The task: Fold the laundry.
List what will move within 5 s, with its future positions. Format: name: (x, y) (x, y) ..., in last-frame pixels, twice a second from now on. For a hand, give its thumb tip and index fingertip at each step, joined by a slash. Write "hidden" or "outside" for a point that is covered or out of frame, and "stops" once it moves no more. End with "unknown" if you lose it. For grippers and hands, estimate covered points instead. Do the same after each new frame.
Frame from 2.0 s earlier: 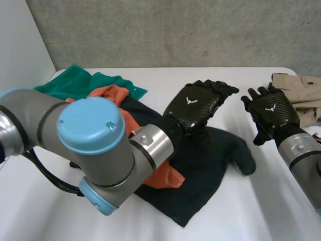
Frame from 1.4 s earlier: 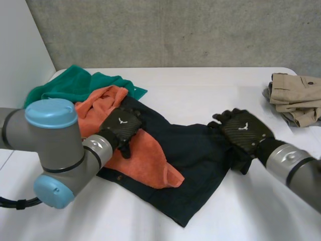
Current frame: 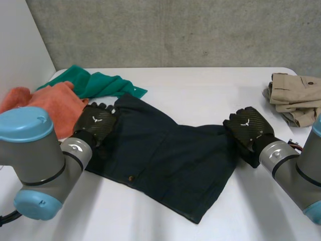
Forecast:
dark navy shorts: (161, 156) (161, 153) (168, 112) (180, 110) (195, 133) (198, 139) (194, 126) (195, 127) (198, 132) (165, 90) (135, 73)
left robot hand: (104, 152)/(118, 110) (103, 138)/(110, 120) (189, 102)/(203, 79) (185, 100)/(198, 68) (121, 121)/(129, 77) (107, 137)/(116, 96) (121, 134)/(133, 96) (128, 139)/(138, 110) (133, 146)/(141, 128) outside outside
right robot hand: (241, 157)/(226, 126) (245, 165)/(225, 125) (263, 147)/(249, 104) (247, 138)/(233, 94) (207, 134)/(190, 90) (170, 108)/(161, 91) (185, 87)/(172, 72) (191, 88)/(178, 73) (195, 94)/(182, 79) outside outside

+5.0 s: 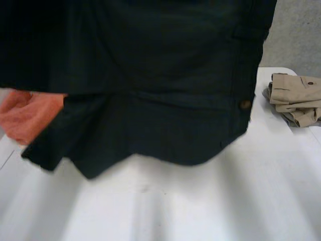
dark navy shorts: (135, 73) (157, 131) (160, 151) (158, 146) (152, 138) (148, 136) (150, 134) (155, 135) (154, 137) (149, 135) (149, 134)
left robot hand: outside (117, 47)/(121, 11) (120, 122)/(127, 74) (115, 209)/(129, 177) (104, 189)/(114, 161) (96, 178)/(102, 154) (96, 169)/(102, 153) (95, 160)/(101, 141) (94, 166)/(102, 140) (90, 176)/(99, 151) (87, 173)/(95, 157)
right robot hand: outside (224, 58)/(214, 22) (232, 113)/(223, 77) (236, 172)/(224, 152) (203, 165)/(190, 137) (187, 155)/(179, 134) (194, 145)/(184, 128) (212, 188)/(199, 153) (226, 200)/(208, 167) (192, 160)/(184, 133) (182, 135)/(172, 119)

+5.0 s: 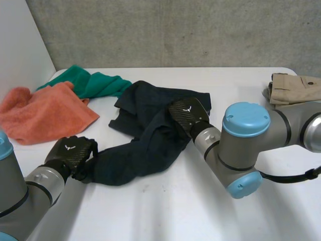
dark navy shorts: (149, 134) (154, 135) (158, 137) (168, 146) (182, 142) (179, 50) (172, 111) (179, 167) (181, 176) stops
left robot hand: (87, 173)/(95, 157) (92, 176)/(100, 159) (96, 178)/(105, 162) (102, 178)/(111, 161) (108, 154)/(117, 135) (99, 46)/(104, 29) (103, 149)/(113, 130) (111, 215)/(121, 197) (133, 183)/(142, 167) (159, 132)/(168, 119) (152, 131)/(160, 119)
right robot hand: (182, 135)/(172, 119) (196, 145)/(185, 130) (210, 155)/(199, 140) (230, 170)/(218, 155) (252, 164)/(240, 149) (246, 45)/(236, 29) (232, 128)/(220, 113) (251, 200)/(239, 185) (252, 208)/(240, 192) (246, 203)/(234, 188) (246, 207)/(234, 192)

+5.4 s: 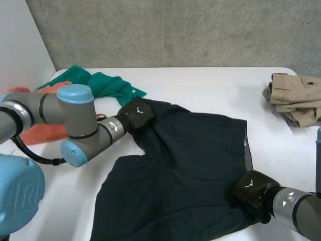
dark navy shorts: (178, 176) (176, 176) (173, 175) (171, 173) (171, 169) (173, 164) (176, 158) (176, 162) (180, 175) (185, 152) (183, 144)
left robot hand: (146, 131)/(154, 119) (141, 128)/(149, 116) (127, 135)/(136, 121) (115, 150)/(124, 131) (110, 221)/(123, 195) (121, 193)/(134, 169) (136, 140)/(147, 119) (125, 198)/(137, 171) (115, 232)/(126, 212) (134, 132)/(141, 116) (142, 116)/(152, 84)
right robot hand: (247, 210)/(235, 195) (245, 211)/(233, 196) (244, 206)/(232, 191) (243, 190)/(232, 173) (241, 176)/(230, 154) (242, 163)/(231, 143) (243, 149)/(232, 133) (243, 158)/(231, 140) (255, 195)/(244, 178) (250, 155)/(240, 140) (254, 150)/(240, 118)

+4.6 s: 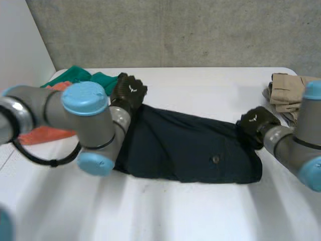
dark navy shorts: (186, 146) (182, 144) (182, 143) (197, 146) (218, 150) (218, 150) (216, 150) (198, 147) (182, 147) (181, 151) (180, 153)
left robot hand: (139, 106)/(145, 90) (142, 118)/(153, 82) (140, 143)/(154, 98) (131, 146)/(143, 98) (111, 139)/(117, 90) (124, 136)/(132, 85) (128, 145)/(136, 94) (122, 143)/(130, 92) (132, 130)/(143, 81) (160, 136)/(172, 94) (157, 151)/(169, 111)
right robot hand: (248, 143)/(238, 128) (256, 151)/(240, 115) (248, 165)/(236, 142) (230, 156)/(221, 143) (140, 163)/(131, 163) (286, 142)/(262, 104) (286, 166)/(275, 148) (221, 152)/(211, 143) (174, 151)/(166, 133) (215, 139)/(205, 98) (210, 148)/(198, 111)

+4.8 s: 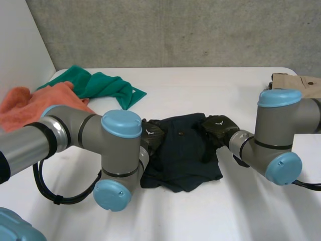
dark navy shorts: (180, 153) (180, 153) (180, 153) (178, 145) (178, 128) (176, 117) (212, 75) (280, 45) (302, 84) stops
left robot hand: (160, 168)/(166, 130) (153, 126)/(173, 83) (171, 146)/(212, 88) (170, 147)/(210, 89) (164, 141)/(202, 83) (160, 139)/(199, 81) (157, 135)/(195, 78) (154, 132)/(191, 74) (154, 131)/(191, 73) (162, 136)/(203, 76) (118, 93)/(142, 31)
right robot hand: (206, 160)/(196, 128) (216, 130)/(201, 86) (190, 185)/(176, 138) (185, 157)/(173, 133) (192, 136)/(180, 109) (188, 120)/(177, 98) (230, 76)/(219, 56) (296, 23)/(283, 5) outside outside (234, 90)/(219, 36)

